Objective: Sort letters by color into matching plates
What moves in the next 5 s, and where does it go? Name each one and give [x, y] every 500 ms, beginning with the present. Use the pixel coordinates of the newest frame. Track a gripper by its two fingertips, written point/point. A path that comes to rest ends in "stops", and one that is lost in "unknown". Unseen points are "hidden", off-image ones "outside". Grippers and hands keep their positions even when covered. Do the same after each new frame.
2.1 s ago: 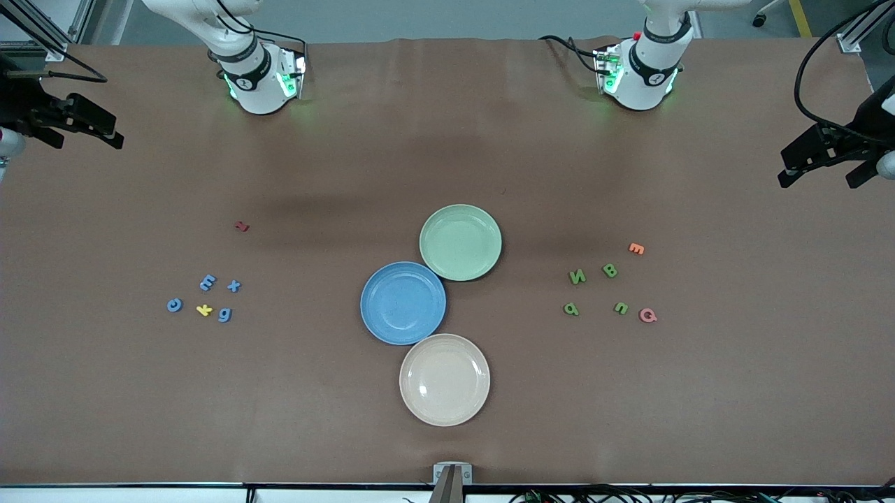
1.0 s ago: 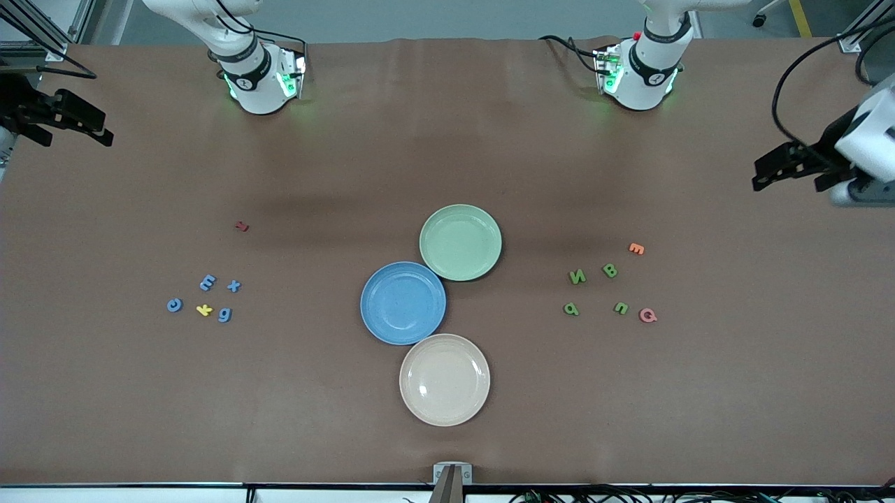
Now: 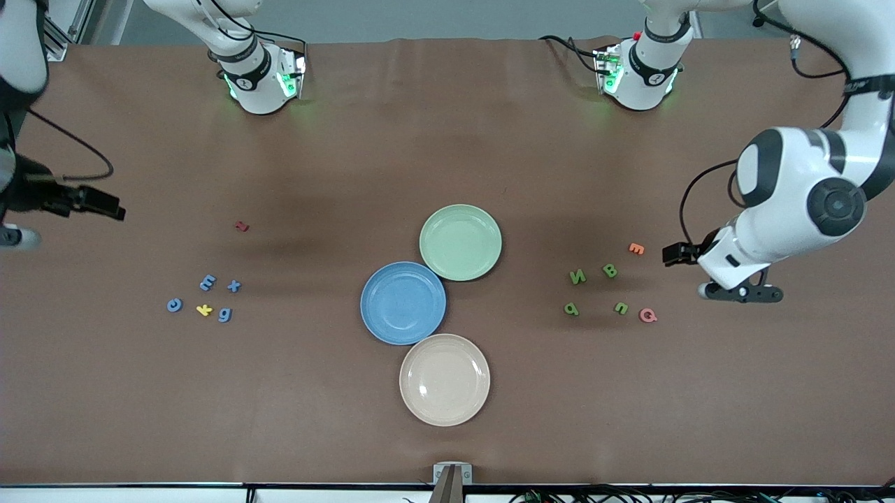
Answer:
blue letter E: [207, 282] [207, 282] [207, 282] [207, 282] [207, 282] [207, 282] [207, 282] [207, 282] [207, 282] [215, 282] [278, 277]
robot's left gripper: [669, 263]/[713, 265] [636, 290]/[676, 293] [619, 301]/[656, 304] [606, 306]/[640, 308] [611, 307]/[632, 308] [614, 310]/[628, 311] [613, 311]/[625, 312] [601, 297]/[614, 297] [526, 262]/[538, 260] [479, 231]/[491, 229] [462, 225]/[473, 223]
robot's right gripper: [72, 212]/[123, 214] [109, 253]/[153, 256] [150, 265]/[187, 269] [166, 262]/[193, 275] [181, 273]/[205, 286] [191, 272]/[216, 285] [195, 274]/[218, 285] [198, 277]/[215, 285] [203, 281]/[211, 284] [206, 279]/[215, 283] [271, 269]/[280, 275]

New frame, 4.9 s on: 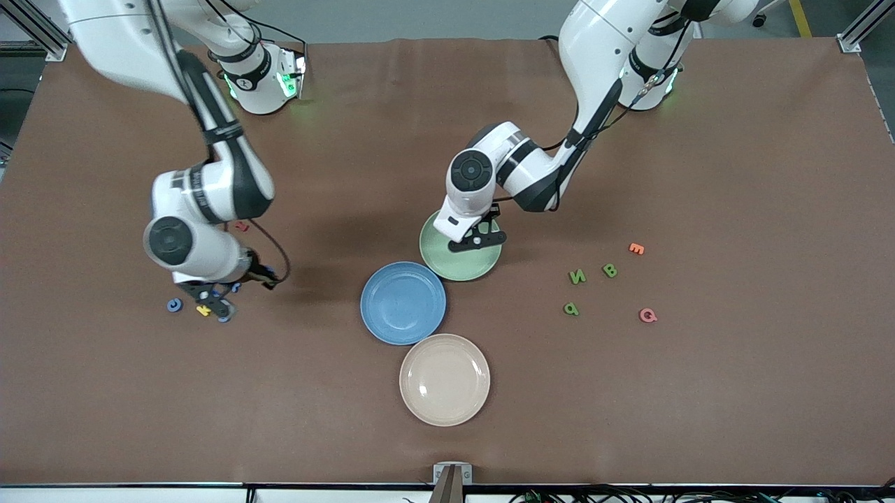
blue letter E: [268, 277] [333, 281] [367, 290] [384, 295] stops
robot's left gripper: [463, 226]/[475, 224] [457, 222]/[469, 220] [445, 228]/[479, 222] [474, 250]/[510, 243] [521, 277]/[559, 270] [550, 298]/[586, 291] [557, 308]/[590, 304] [559, 308]/[585, 306] [561, 311]/[582, 310] stops
robot's right gripper: [260, 270]/[269, 276] [332, 269]/[340, 276] [360, 279]/[367, 287] [376, 285]/[383, 293] [378, 286]/[385, 294] [381, 284]/[387, 292] [382, 284]/[388, 292] [382, 284]/[388, 292] [373, 275]/[395, 301] [373, 276]/[395, 304] [358, 281]/[382, 308]

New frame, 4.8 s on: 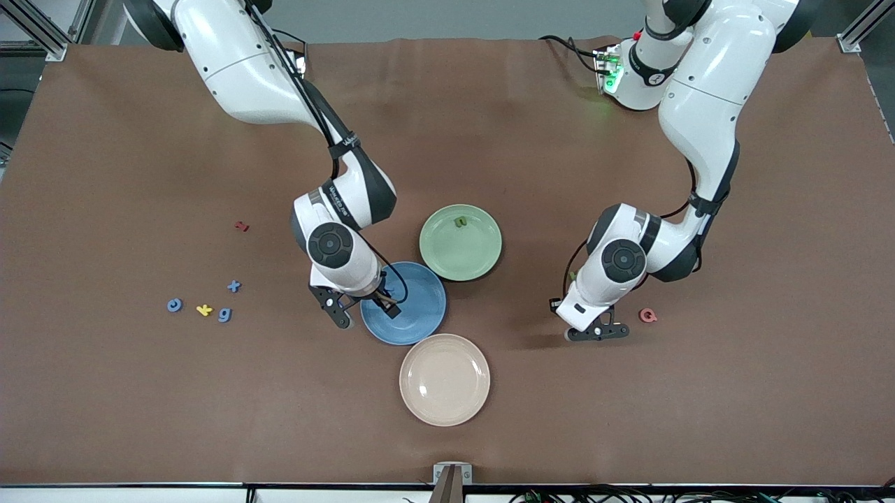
robot's left gripper: [565, 314]/[577, 313] [566, 315]/[576, 313] [559, 304]/[570, 303] [513, 269]/[524, 268] [478, 241]/[489, 240] [471, 230]/[481, 230] [465, 231]/[488, 229] [472, 244]/[496, 241] [512, 268]/[537, 264] [553, 284]/[577, 277] [566, 285]/[589, 277]
robot's right gripper: [369, 280]/[392, 308] [333, 284]/[360, 310] [279, 286]/[310, 304] [241, 285]/[271, 301] [222, 282]/[251, 295] [223, 281]/[248, 292] [223, 282]/[246, 291] [228, 282]/[244, 289] [233, 284]/[241, 288] [266, 281]/[274, 286] [342, 279]/[349, 285]

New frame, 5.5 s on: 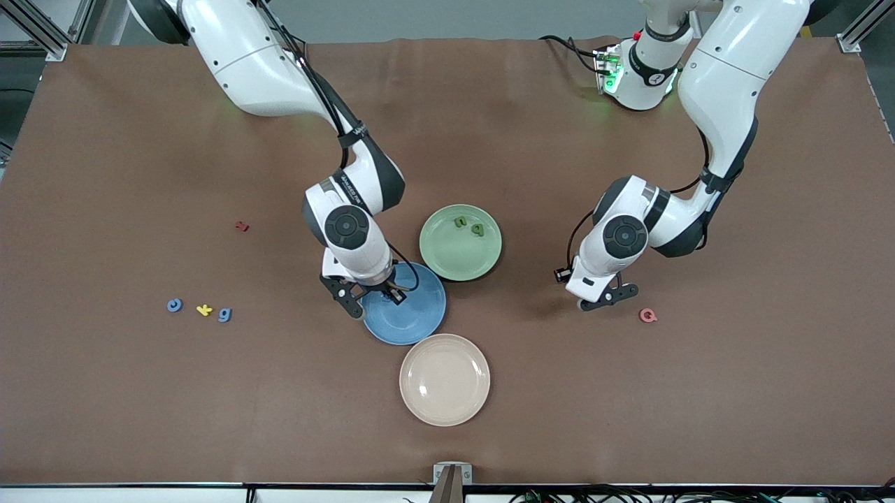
robot's left gripper: [565, 279]/[588, 272] [566, 282]/[588, 274] [566, 281]/[587, 273] [566, 281]/[585, 274] [567, 280]/[583, 275] [569, 280]/[581, 276] [568, 282]/[580, 278] [536, 269]/[549, 265] [477, 242]/[489, 238] [446, 241]/[458, 238] [437, 245]/[449, 242]
robot's right gripper: [386, 287]/[392, 294] [407, 289]/[414, 297] [398, 280]/[420, 306] [397, 280]/[421, 306] [397, 280]/[421, 306] [396, 281]/[419, 307] [393, 280]/[417, 307] [366, 281]/[393, 307] [285, 286]/[318, 304] [228, 303]/[263, 313] [201, 317]/[234, 319]

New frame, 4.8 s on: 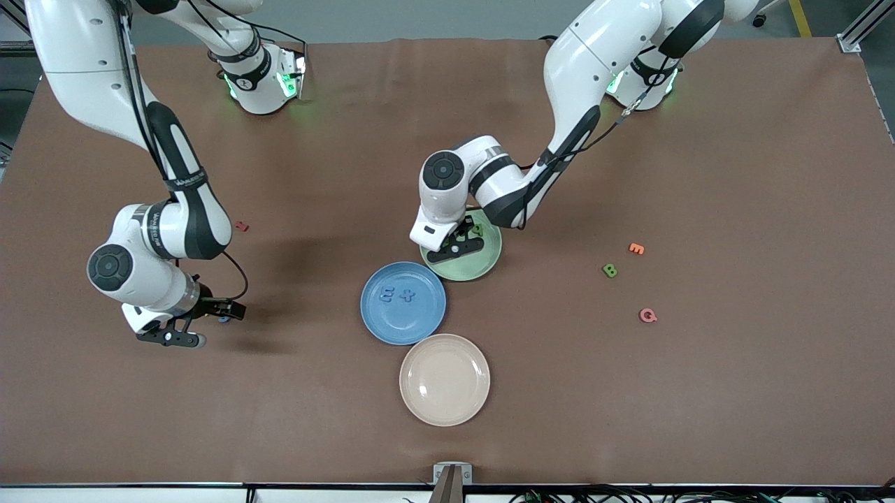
robot's left gripper: [438, 244]/[450, 241] [435, 246]/[451, 242] [435, 256]/[466, 246] [479, 267]/[511, 254] [531, 265]/[564, 254] [575, 277]/[606, 261] [591, 282]/[619, 266] [599, 281]/[626, 264] [600, 281]/[624, 266] [603, 278]/[621, 266] [603, 278]/[616, 270]
robot's right gripper: [206, 311]/[241, 316] [209, 320]/[234, 320] [212, 319]/[237, 319] [221, 319]/[231, 319] [244, 310]/[253, 311] [310, 301]/[320, 304] [360, 291]/[369, 296] [394, 282]/[402, 288] [403, 277]/[413, 284] [394, 269]/[421, 290] [393, 269]/[422, 290]

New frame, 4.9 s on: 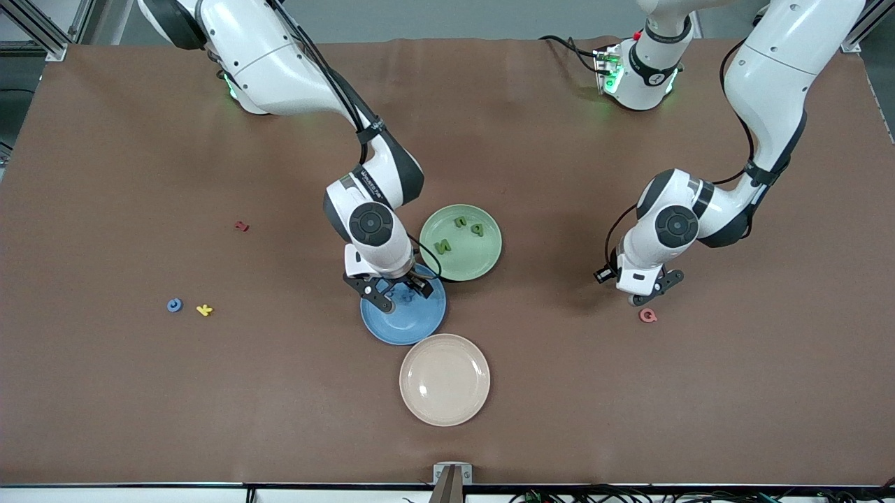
yellow letter k: [204, 310] [204, 310] [204, 310] hidden hidden [204, 310] [204, 310] [204, 310] [204, 310] [207, 310] [227, 312]
robot's left gripper: [603, 278]/[616, 269] [605, 277]/[613, 272] [582, 274]/[591, 269] [520, 263]/[530, 259] [478, 255]/[487, 251] [461, 252]/[470, 247] [460, 251]/[470, 246] [454, 268]/[482, 253] [491, 270]/[529, 258] [564, 258]/[606, 249] [612, 265]/[655, 256]
robot's right gripper: [393, 269]/[422, 290] [393, 269]/[422, 290] [391, 271]/[420, 292] [361, 281]/[393, 300] [278, 285]/[314, 295] [183, 305]/[220, 306] [160, 313]/[197, 307] [160, 311]/[196, 305] [163, 310]/[190, 305] [171, 311]/[186, 308] [236, 299]/[249, 300]

